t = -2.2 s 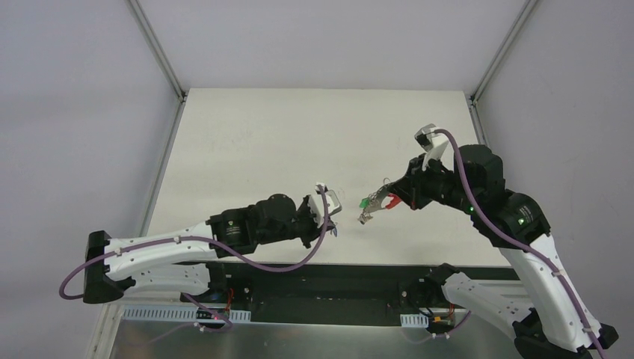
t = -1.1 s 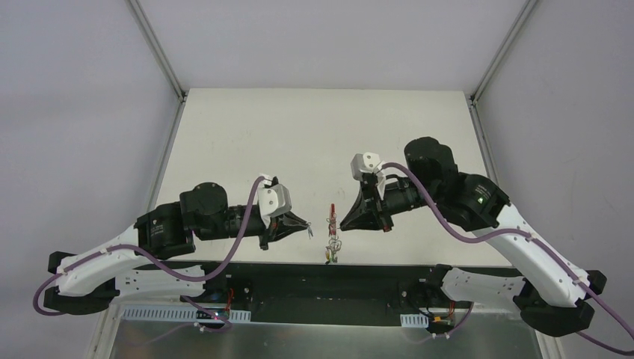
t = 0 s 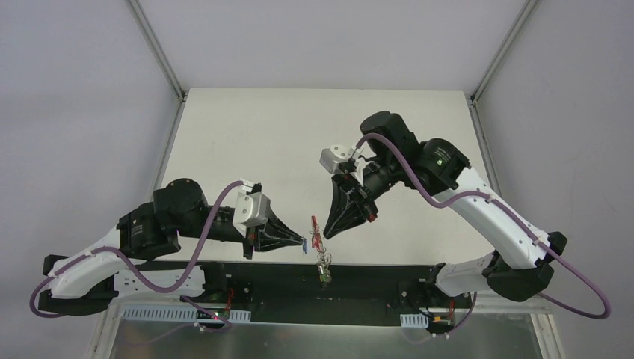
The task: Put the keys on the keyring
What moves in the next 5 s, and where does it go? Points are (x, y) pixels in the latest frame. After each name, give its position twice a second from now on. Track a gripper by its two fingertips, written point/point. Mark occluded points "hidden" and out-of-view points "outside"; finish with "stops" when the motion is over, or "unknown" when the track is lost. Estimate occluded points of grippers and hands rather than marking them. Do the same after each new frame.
red-handled keyring holder with rings and keys: (320, 248) (319, 249) (312, 249) (310, 259) (308, 253) (306, 250) (299, 234) (297, 230) (298, 242) (299, 247) (301, 239)
blue-headed key: (305, 246) (307, 247) (306, 246) (304, 252) (299, 253) (299, 246) (294, 239) stops
robot's left gripper: (304, 241)/(304, 242) (306, 239)/(306, 240) (306, 242)/(306, 243) (303, 246)/(303, 247) (301, 247)/(301, 248) (297, 242)/(297, 244) (295, 236)/(295, 241) (294, 231)/(294, 240) (291, 224)/(291, 234) (293, 227)/(293, 228) (296, 227)/(296, 228)
robot's right gripper: (325, 235)/(325, 235) (323, 244)/(323, 243) (315, 244)/(315, 244) (314, 243)/(314, 243) (308, 239)/(308, 239) (303, 231)/(303, 231) (302, 222)/(302, 222) (300, 219)/(300, 219) (299, 221)/(299, 221) stops

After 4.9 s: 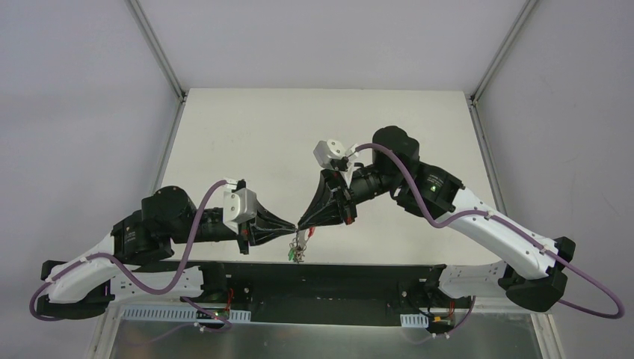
red-handled keyring holder with rings and keys: (301, 240) (298, 230) (296, 227) (295, 228) (293, 226) (292, 227) (293, 226) (298, 222) (299, 215) (296, 210) (306, 217)
blue-headed key: (296, 237) (294, 227) (292, 220) (290, 220) (288, 221) (287, 221) (286, 221) (290, 217) (292, 208) (290, 206) (296, 209)
robot's left gripper: (296, 228)/(296, 229) (293, 220)/(293, 221) (290, 217)/(290, 218) (290, 213)/(290, 214) (286, 216)/(287, 217) (286, 214)/(287, 215) (287, 215)/(287, 216) (273, 210)/(275, 221) (280, 204)/(283, 215) (290, 187)/(294, 200) (300, 198)/(300, 199)
robot's right gripper: (298, 226)/(298, 226) (303, 224)/(303, 223) (308, 227)/(306, 214) (304, 218)/(301, 202) (296, 219)/(294, 207) (292, 220)/(291, 212) (289, 215)/(289, 214) (293, 211)/(293, 210) (297, 198)/(297, 197) (296, 195)/(296, 195) (301, 194)/(301, 194)

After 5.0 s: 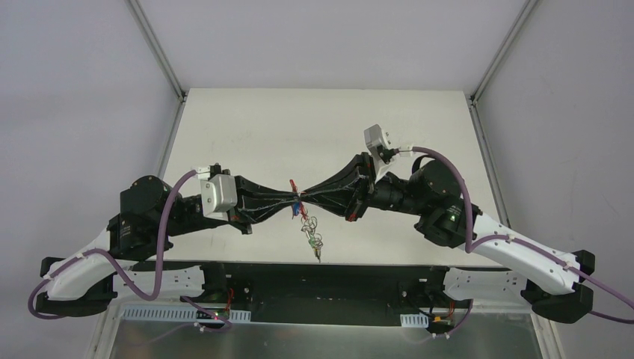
red-handled keyring holder with rings and keys: (306, 217) (312, 216) (311, 223) (311, 226) (308, 229) (308, 230) (309, 225) (314, 218) (311, 230) (312, 231) (314, 212)
blue-headed key: (296, 209) (304, 211) (304, 217) (304, 220) (302, 223) (302, 224) (304, 221) (309, 211) (306, 214) (307, 214) (308, 203)
robot's left gripper: (300, 198)/(300, 199) (306, 196)/(306, 197) (306, 205)/(306, 206) (307, 211)/(308, 212) (306, 214)/(306, 215) (305, 215)/(305, 216) (305, 216)/(305, 217) (292, 205)/(293, 221) (303, 198)/(305, 217) (304, 192)/(306, 211) (307, 193)/(308, 212)
robot's right gripper: (301, 194)/(301, 194) (305, 200)/(305, 196) (314, 218)/(313, 205) (310, 216)/(309, 201) (310, 215)/(310, 204) (306, 214)/(306, 209) (306, 214)/(306, 213) (312, 204)/(312, 204) (313, 207)/(313, 207) (316, 211)/(316, 211) (315, 193)/(315, 193)

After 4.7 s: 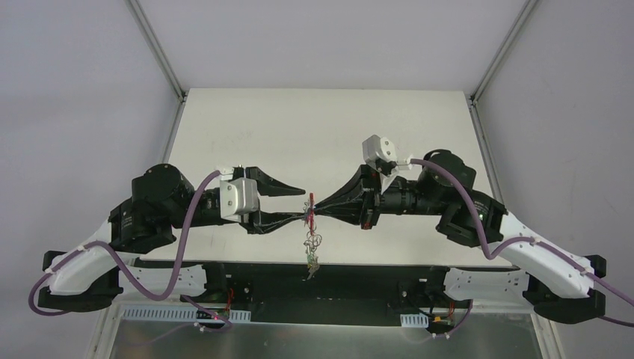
red-handled keyring holder with rings and keys: (312, 231) (315, 203) (315, 216) (316, 222) (315, 235) (315, 242) (311, 248) (308, 242) (310, 244) (313, 235) (312, 226)
blue-headed key: (307, 214) (309, 197) (309, 202) (308, 212) (306, 222) (304, 228) (299, 235) (299, 236) (301, 233) (304, 227) (304, 218)
robot's left gripper: (307, 193)/(309, 212) (306, 191)/(308, 209) (301, 181)/(304, 203) (302, 204)/(300, 218) (306, 211)/(303, 228) (301, 210)/(297, 230) (304, 216)/(301, 232) (304, 223)/(303, 229) (303, 227)/(303, 228) (303, 227)/(302, 228) (303, 221)/(303, 222)
robot's right gripper: (314, 207)/(314, 207) (314, 190)/(314, 190) (314, 196)/(314, 195) (318, 209)/(318, 209) (314, 215)/(314, 214) (313, 221)/(313, 221) (308, 226)/(308, 226) (307, 227)/(307, 227) (308, 224)/(308, 224) (313, 214)/(313, 214) (312, 205)/(312, 205)

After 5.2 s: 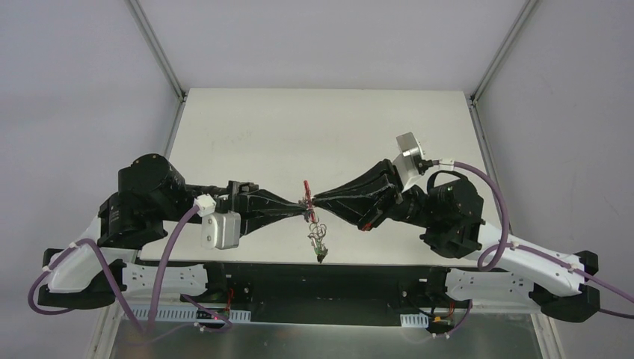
red-handled keyring holder with rings and keys: (313, 218) (312, 215) (314, 211) (314, 208) (314, 203) (309, 207) (310, 211) (314, 213) (313, 220) (314, 227) (314, 233)
blue-headed key: (306, 210) (304, 202) (306, 196) (308, 191) (307, 187) (306, 190) (303, 188) (304, 192) (309, 204) (311, 215) (312, 223)
robot's left gripper: (308, 210)/(308, 211) (313, 194)/(314, 201) (291, 188)/(292, 197) (304, 189)/(305, 198) (303, 186)/(305, 196) (307, 185)/(309, 195) (309, 190)/(309, 192) (312, 193)/(312, 195) (313, 202)/(313, 203) (318, 217)/(318, 218) (318, 221)/(318, 222)
robot's right gripper: (313, 198)/(313, 198) (314, 186)/(314, 186) (316, 189)/(316, 189) (314, 188)/(314, 187) (315, 185)/(315, 184) (311, 188)/(311, 188) (311, 189)/(311, 189) (317, 201)/(318, 194) (326, 214)/(326, 198) (318, 225)/(318, 212) (320, 224)/(320, 214)

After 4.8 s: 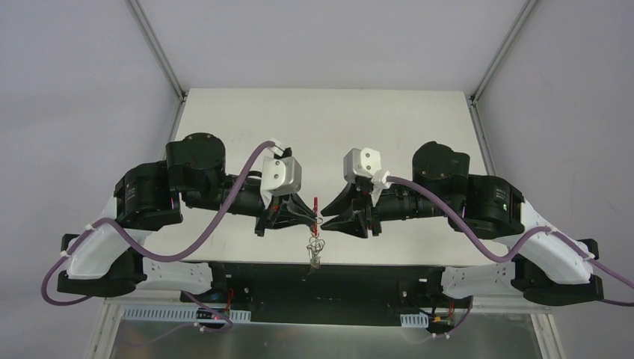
red-handled keyring holder with rings and keys: (315, 231) (312, 236) (307, 235) (305, 227) (321, 232) (316, 232) (312, 219) (316, 214) (313, 223) stops
blue-headed key: (312, 222) (311, 224) (311, 226) hidden (316, 225) (310, 220) (308, 214) (313, 209) stops
robot's left gripper: (317, 219)/(317, 220) (318, 223)/(318, 224) (314, 224)/(314, 225) (313, 224)/(313, 225) (291, 215)/(289, 232) (312, 209)/(311, 226) (306, 202)/(307, 215) (312, 203)/(313, 212) (314, 206)/(314, 209) (312, 205)/(312, 206) (309, 199)/(310, 200)
robot's right gripper: (320, 225)/(321, 213) (318, 225)/(319, 215) (314, 225)/(314, 220) (313, 223)/(313, 223) (323, 218)/(323, 217) (319, 209)/(319, 209) (317, 203)/(317, 203) (317, 200)/(317, 200) (316, 201)/(316, 201) (316, 203)/(316, 202) (328, 214)/(329, 202)

